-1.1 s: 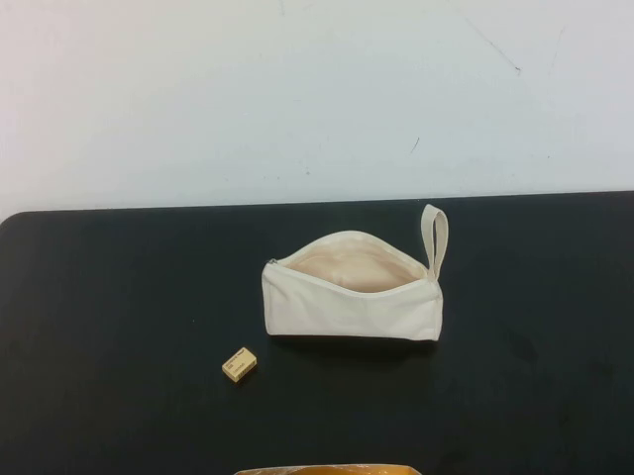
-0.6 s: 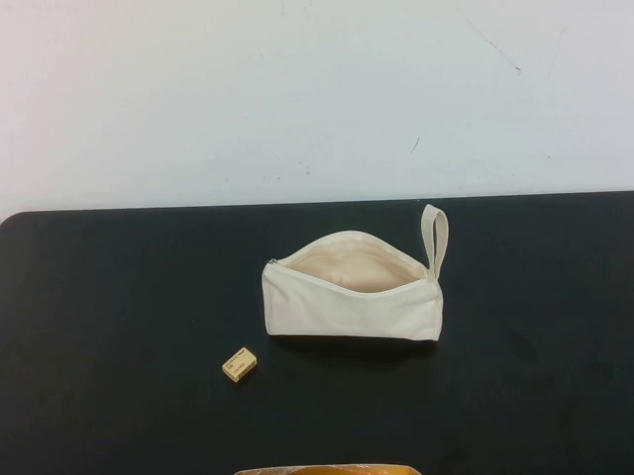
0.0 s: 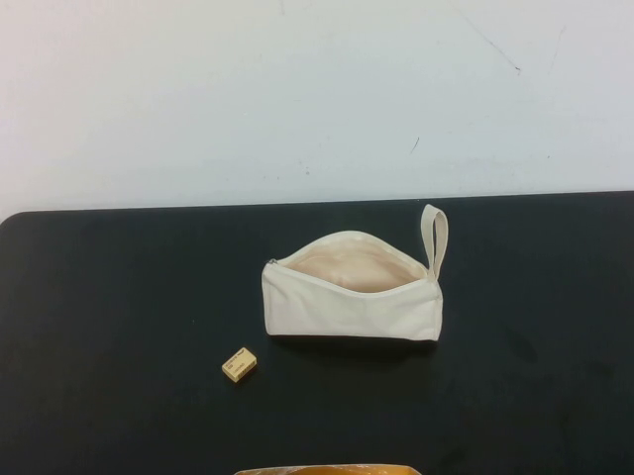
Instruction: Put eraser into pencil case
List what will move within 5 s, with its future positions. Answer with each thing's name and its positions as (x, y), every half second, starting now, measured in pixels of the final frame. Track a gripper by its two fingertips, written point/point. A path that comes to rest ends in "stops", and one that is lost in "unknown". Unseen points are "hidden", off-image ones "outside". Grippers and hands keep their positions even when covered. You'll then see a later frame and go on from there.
small yellow eraser: (239, 364) (239, 364) (239, 364) (239, 364) (239, 364) (239, 364) (239, 364) (239, 364) hidden (247, 361) (281, 327)
robot's left gripper: outside outside outside outside (117, 332)/(117, 332) (166, 355)/(166, 355) (169, 356)/(199, 378) (227, 345)/(260, 378) (225, 361)/(246, 379) (236, 364)/(248, 375) (292, 203)/(308, 211)

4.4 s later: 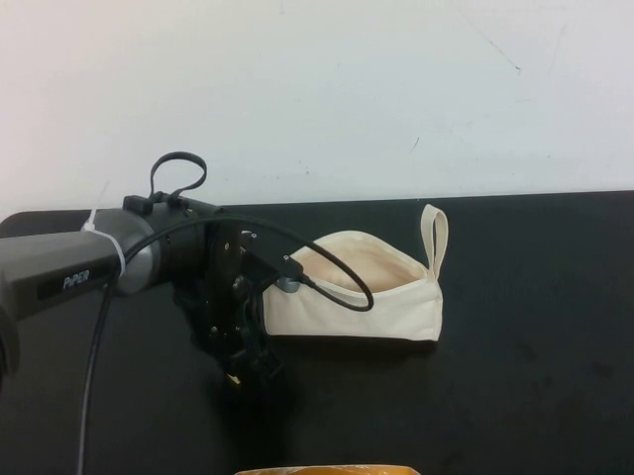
small yellow eraser: (241, 368) (274, 333) (308, 299) hidden hidden hidden hidden hidden hidden hidden hidden
robot's left gripper: (238, 366)/(250, 376) (272, 243)/(288, 252) (330, 235)/(348, 241) (327, 192)/(345, 202) (242, 235)/(242, 235) (112, 370)/(112, 370) outside outside outside stops

